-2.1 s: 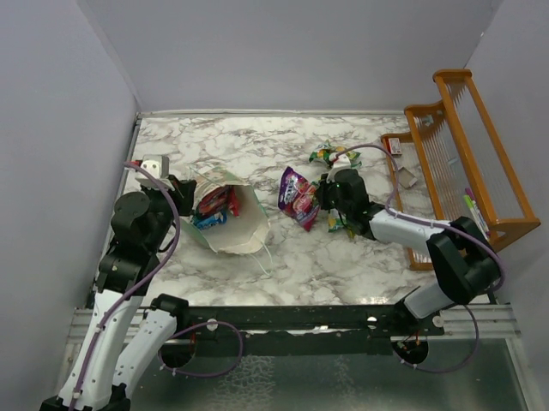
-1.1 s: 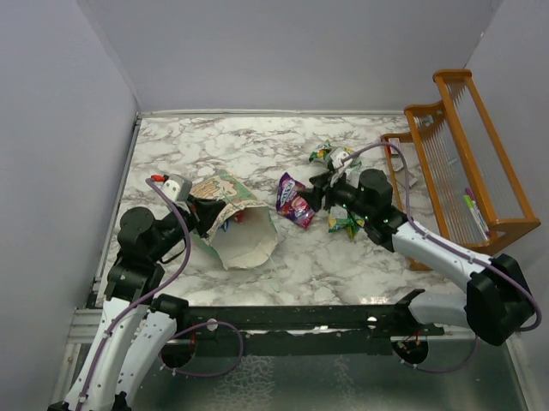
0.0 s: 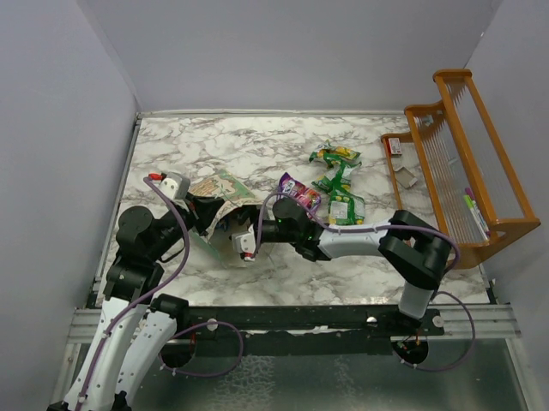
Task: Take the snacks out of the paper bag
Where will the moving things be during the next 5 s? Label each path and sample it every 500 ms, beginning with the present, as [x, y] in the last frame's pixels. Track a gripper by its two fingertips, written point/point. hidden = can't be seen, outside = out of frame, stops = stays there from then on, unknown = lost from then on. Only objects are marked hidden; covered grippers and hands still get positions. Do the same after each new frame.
purple candy packet: hidden hidden hidden hidden [221, 218] [239, 221] [277, 195] [313, 170] [311, 175] [313, 176] [315, 178]
blue candy packet: [221, 224] hidden hidden [215, 225] hidden [205, 220] [205, 220] [205, 220] hidden hidden hidden
robot's left gripper: [223, 198]/[223, 198] [223, 197]/[223, 197] [222, 196]/[222, 196] [215, 192]/[215, 192] [209, 188]/[209, 188] [202, 183]/[202, 183] [197, 181]/[197, 181] [198, 184]/[198, 184] [221, 201]/[221, 201] stops
robot's right gripper: [229, 237]/[225, 214] [218, 221]/[214, 200] [216, 210]/[216, 207] [221, 209]/[221, 207] [226, 211]/[226, 209] [243, 215]/[243, 212] [294, 187]/[296, 185] [330, 165]/[332, 165] [321, 170]/[324, 171] [320, 172]/[340, 173] [292, 207]/[307, 184]

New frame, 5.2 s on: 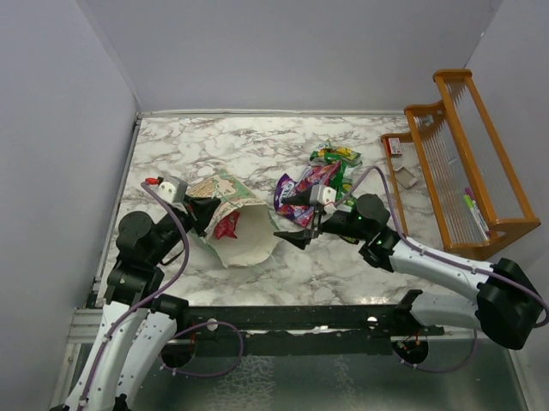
green patterned paper bag: [232, 218] [230, 218] [229, 218] [228, 218] [225, 215] [223, 213] [223, 215] [223, 216] [223, 216] [222, 216] [218, 218]
small red snack packet: [226, 225] [226, 224] [226, 224] [223, 226] hidden hidden hidden [260, 220] [297, 203] [317, 207] [319, 213]
robot's left gripper: [219, 198]/[219, 198] [212, 193]/[212, 193] [217, 199]/[217, 199] [222, 204]/[222, 204] [224, 205]/[224, 205] [223, 206]/[223, 206] [213, 203]/[213, 203] [209, 196]/[209, 196] [206, 194]/[206, 194] [204, 198]/[204, 198] [197, 207]/[197, 207]
robot's right gripper: [274, 231]/[282, 200] [253, 243]/[257, 213] [252, 247]/[250, 224] [222, 236]/[223, 211] [215, 234]/[218, 208] [218, 218]/[219, 212] [225, 211]/[226, 209] [255, 228]/[255, 226] [297, 195]/[298, 194] [318, 195]/[320, 195] [314, 198]/[325, 195]

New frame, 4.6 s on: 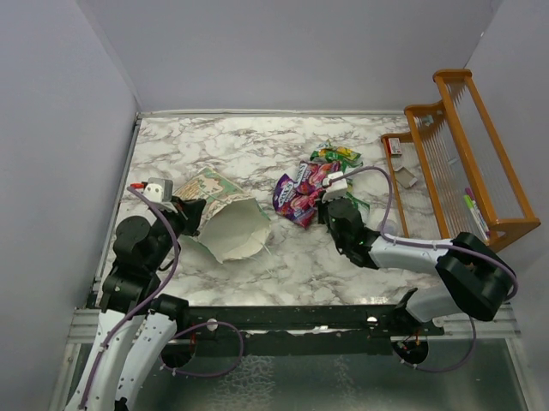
green patterned paper bag: [222, 216] [218, 219] [216, 220] [215, 220] [214, 220] [212, 218] [210, 216] [215, 218] [224, 221] [228, 221] [229, 219]
robot's left gripper: [204, 199]/[204, 199] [196, 207]/[196, 207] [196, 208]/[196, 208] [196, 208]/[196, 208] [200, 209]/[200, 209] [201, 209]/[201, 209] [202, 209]/[202, 209] [206, 203]/[206, 203] [213, 196]/[213, 196] [225, 193]/[225, 193] [219, 194]/[219, 194]
robot's right gripper: [320, 196]/[321, 196] [312, 198]/[325, 194] [290, 203]/[305, 187] [239, 249]/[238, 226] [215, 235]/[213, 222] [211, 227]/[209, 215] [211, 221]/[209, 207] [217, 226]/[216, 210] [238, 238]/[242, 218] [224, 231]/[226, 212] [239, 237]/[244, 214]

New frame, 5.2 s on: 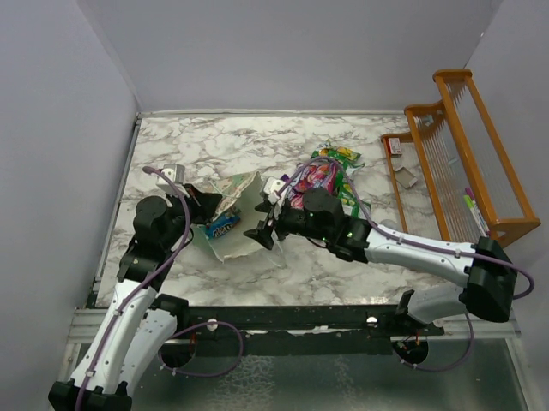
green patterned paper bag: [230, 218] [231, 219] [230, 218] [216, 217] [204, 223] [206, 225] [207, 227] [209, 221] [213, 221] stops
robot's left gripper: [220, 193]/[220, 193] [218, 185]/[218, 185] [215, 177]/[215, 177] [220, 174]/[220, 174] [234, 199]/[234, 199] [239, 194]/[239, 194] [236, 199]/[236, 199] [221, 190]/[221, 190] [236, 206]/[236, 206] [249, 204]/[249, 204] [246, 206]/[246, 206]
robot's right gripper: [245, 230]/[256, 207] [262, 216]/[282, 210] [264, 229]/[269, 230] [250, 234]/[251, 234] [229, 218]/[231, 219] [237, 218]/[244, 220] [254, 216]/[265, 216] [256, 226]/[266, 216] [258, 239]/[262, 217] [257, 230]/[260, 217] [246, 201]/[256, 180]

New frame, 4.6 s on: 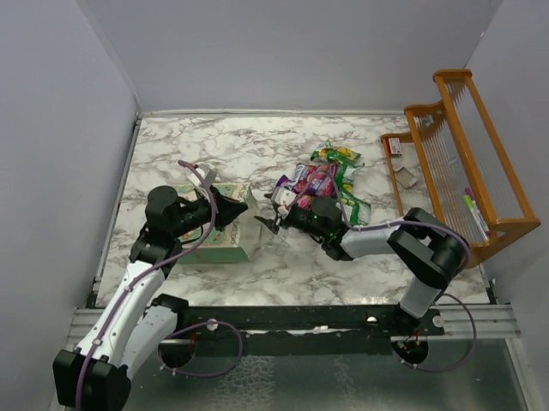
green patterned paper bag: [214, 223] [214, 222] [216, 218] [222, 209] [223, 205] [223, 200] [223, 197] [222, 198] [217, 197] [211, 195] [210, 196]
robot's left gripper: [247, 204]/[247, 204] [244, 207]/[244, 207] [238, 202]/[238, 202] [236, 187]/[236, 187] [219, 200]/[219, 200] [224, 193]/[224, 193] [224, 194]/[224, 194] [225, 195]/[225, 195] [226, 196]/[226, 196] [226, 196]/[226, 196] [222, 194]/[222, 194]
robot's right gripper: [255, 214]/[264, 195] [239, 195]/[246, 179] [245, 183]/[246, 181] [265, 183]/[266, 182] [260, 203]/[268, 192] [259, 246]/[265, 222] [230, 223]/[230, 212] [225, 213]/[224, 199] [221, 206]/[219, 190] [213, 195]/[213, 185] [224, 200]/[224, 198]

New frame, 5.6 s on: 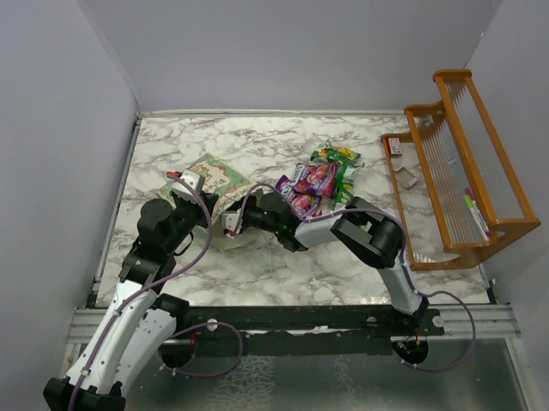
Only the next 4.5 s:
green patterned paper bag: [214, 199] [213, 199] [207, 198] [204, 198] [208, 199] [208, 199] [208, 199] [209, 199] [207, 206] [197, 229]
robot's left gripper: [217, 194]/[217, 194] [223, 195]/[223, 195] [224, 197]/[224, 197] [218, 194]/[218, 194] [212, 194]/[212, 194] [210, 193]/[210, 193] [211, 192]/[211, 192] [218, 189]/[218, 189] [234, 181]/[234, 181] [247, 183]/[247, 183]
robot's right gripper: [225, 208]/[225, 199] [209, 212]/[207, 195] [197, 197]/[196, 188] [215, 193]/[215, 191] [228, 201]/[229, 192] [241, 233]/[249, 212] [245, 217]/[261, 221] [244, 222]/[251, 225] [235, 215]/[236, 216] [222, 205]/[223, 206]

